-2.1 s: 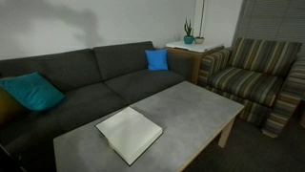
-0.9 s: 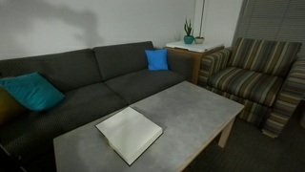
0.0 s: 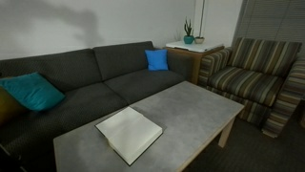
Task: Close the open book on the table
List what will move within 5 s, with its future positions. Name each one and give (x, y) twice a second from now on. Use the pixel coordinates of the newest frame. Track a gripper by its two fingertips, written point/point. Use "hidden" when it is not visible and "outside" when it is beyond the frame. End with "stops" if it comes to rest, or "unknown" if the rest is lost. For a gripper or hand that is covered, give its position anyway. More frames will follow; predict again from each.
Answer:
gripper: outside outside outside (85, 15)/(76, 20) (103, 36)/(91, 36) (128, 51)/(115, 49) (130, 56)/(118, 54) (140, 68)/(127, 64) (139, 77)/(125, 74) (136, 82)/(123, 79) (130, 96)/(119, 92)

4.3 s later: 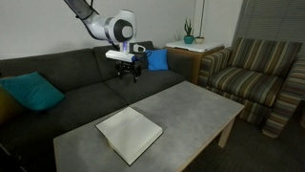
gripper: (135, 82)/(122, 79) (134, 88)/(122, 84) (126, 102)/(115, 97) (127, 101)/(116, 96) (127, 101)/(116, 96) (127, 101)/(116, 96) (127, 101)/(116, 96) (129, 102)/(118, 98) (129, 102)/(118, 98) (121, 104)/(109, 99) (116, 105)/(104, 100)

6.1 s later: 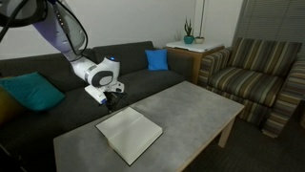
gripper: (110, 113)/(101, 106) (109, 114)/(101, 106) (108, 116)/(99, 109) (107, 117)/(99, 109) (107, 117)/(99, 109) (107, 117)/(99, 109) (107, 117)/(99, 109) (106, 117)/(98, 109) (102, 119)/(97, 115) (97, 122)/(97, 122) (98, 126)/(98, 126)

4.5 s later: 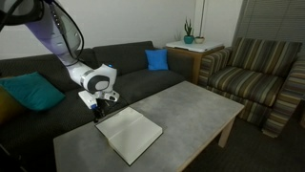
black and yellow hardcover book: (129, 134) (130, 134) (133, 135) (137, 135) (141, 136) (141, 136) (145, 136) (152, 140) (152, 139) (152, 141) (152, 143)
gripper: (97, 122)/(97, 122) (98, 126)/(98, 126) (98, 126)/(98, 126) (107, 121)/(107, 121) (113, 121)/(113, 120) (112, 117)/(112, 117) (118, 117)/(118, 117) (122, 123)/(122, 123) (120, 118)/(120, 118) (123, 135)/(123, 135) (129, 135)/(129, 135)

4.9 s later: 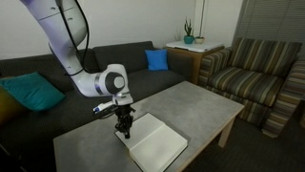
black and yellow hardcover book: (152, 143) (152, 143) (152, 143) (152, 143) (152, 143) (152, 143) (153, 143) (154, 142) (155, 142) (157, 141) (160, 141)
gripper: (128, 137)/(128, 137) (126, 118)/(126, 118) (115, 112)/(115, 112) (113, 120)/(113, 120) (115, 129)/(115, 128) (115, 132)/(115, 132) (115, 135)/(115, 135) (117, 132)/(117, 132) (122, 128)/(122, 128) (129, 130)/(129, 130) (134, 132)/(134, 132)

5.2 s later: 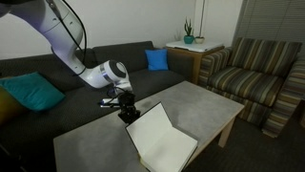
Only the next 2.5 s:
black and yellow hardcover book: (161, 141) (164, 143) (169, 149) stops
gripper: (136, 130)/(136, 130) (141, 130)/(141, 130) (144, 161)/(145, 161) (149, 161)/(149, 161) (141, 132)/(142, 131) (126, 122)/(128, 117)

